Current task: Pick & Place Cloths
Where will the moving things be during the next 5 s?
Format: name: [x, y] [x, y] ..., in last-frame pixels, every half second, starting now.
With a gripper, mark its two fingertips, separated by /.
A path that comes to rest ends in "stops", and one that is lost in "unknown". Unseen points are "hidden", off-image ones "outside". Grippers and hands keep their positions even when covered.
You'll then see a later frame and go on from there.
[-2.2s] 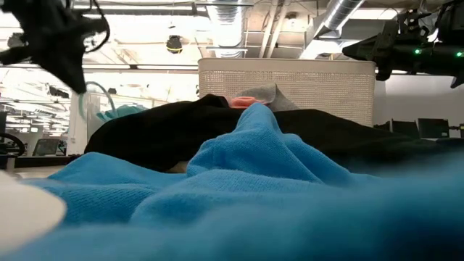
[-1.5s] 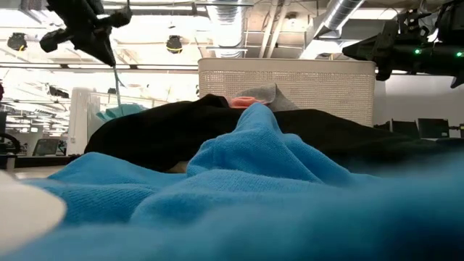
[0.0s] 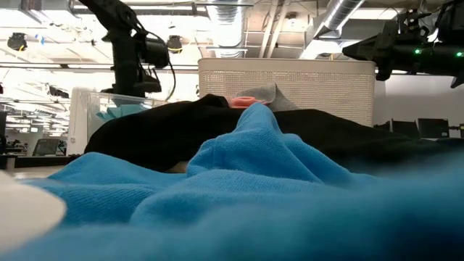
gray and pink sock: [262, 102] [262, 102] [262, 102] [262, 102] [262, 102] [262, 102] [262, 102] [262, 102] [262, 102] [264, 99] [265, 72]
robot's left gripper: [132, 126]/[132, 126] [134, 137]/[134, 137] [127, 144]/[127, 144] [121, 156]/[121, 156] [128, 126]/[135, 124] [130, 88]/[145, 76] outside [252, 15]/outside [268, 61]/[281, 60] [262, 99]/[273, 105] [260, 42]/[260, 42]

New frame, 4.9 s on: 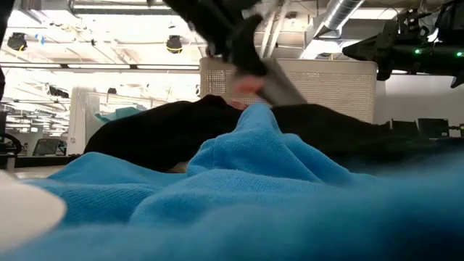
gray and pink sock: [268, 87] [251, 15] hidden hidden hidden hidden hidden hidden hidden hidden hidden
blue cloth: [250, 202] [250, 202] [250, 202] [250, 202] [250, 202] [250, 202] [250, 202] [250, 202] [250, 202] [250, 197] [250, 191]
robot's left gripper: [263, 72]/[263, 72] outside outside outside outside outside outside outside [260, 63]/[266, 40] [272, 148]/[277, 154] [247, 196]/[246, 203]

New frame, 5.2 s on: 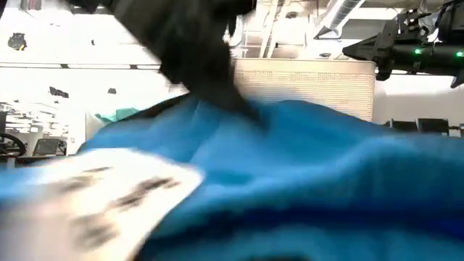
blue cloth: [250, 188] [182, 93] [124, 29] [116, 74] [119, 88] [121, 83] [117, 76] [113, 86] [114, 102] [114, 105] [114, 106]
robot's left gripper: [264, 126]/[264, 126] outside outside [125, 58]/[126, 58] [137, 68]/[141, 68] [119, 58]/[133, 59] [111, 31]/[125, 29] [115, 38]/[130, 38] [121, 44]/[122, 44] [131, 83]/[131, 83] [112, 105]/[112, 105]

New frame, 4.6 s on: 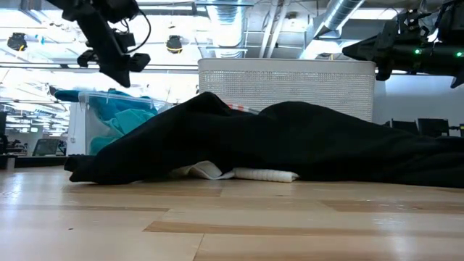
teal cloth with strap: [128, 137] [128, 137] [132, 138] [135, 138] [135, 138] [135, 138] [136, 138] [142, 138] stops
clear plastic bin: [128, 130] [128, 130] [132, 130] [136, 130] [136, 130] [136, 130] [137, 130] [142, 130] stops
blue cloth: [114, 105] [114, 107] [120, 109] [126, 111] [128, 111] [129, 112] [130, 114] [137, 116] stops
robot's left gripper: [129, 85]/[129, 85] [111, 113]/[111, 113] [128, 149]/[128, 149] [137, 138]/[137, 138] [134, 85]/[141, 81] [115, 99]/[115, 99] [119, 133]/[119, 133] [129, 135]/[129, 135] [156, 63]/[160, 56] outside [277, 46]/[285, 32]

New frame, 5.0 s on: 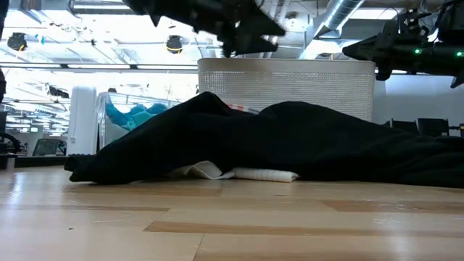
black garment: [270, 144] [270, 145] [270, 145] [287, 123] [304, 102] [300, 68] [254, 29] [260, 43] [271, 67] [276, 82] [281, 86]
gray and pink striped sock: [255, 120] [255, 120] [255, 120] hidden hidden [253, 137] [264, 157] stops
robot's left gripper: [277, 46]/[285, 32] [299, 81]/[311, 73] [274, 118]/[285, 117] [268, 132]/[269, 132] outside outside outside outside [283, 31]/[283, 31] [268, 59]/[270, 58] [255, 31]/[263, 19]

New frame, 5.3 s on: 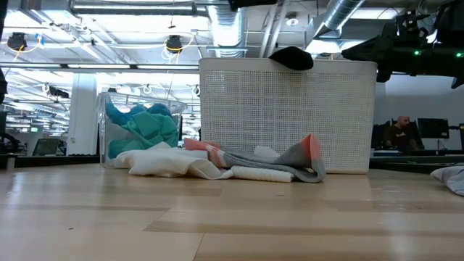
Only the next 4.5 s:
gray and pink striped sock: [264, 157] [264, 157] [264, 157] [264, 157] [264, 157] [264, 157] [264, 157] [262, 159] [243, 159] [231, 158]
white cloth: [203, 164] [203, 164] [203, 164] [203, 164] [203, 164] [203, 164] [203, 164] [203, 164] [193, 164] [187, 164]
robot's left gripper: outside [305, 63]/[305, 64] [306, 25]/[306, 25] [270, 61]/[270, 61] outside outside [340, 68]/[351, 54] [344, 134]/[355, 127] [292, 179]/[299, 181] [300, 105]/[300, 105]

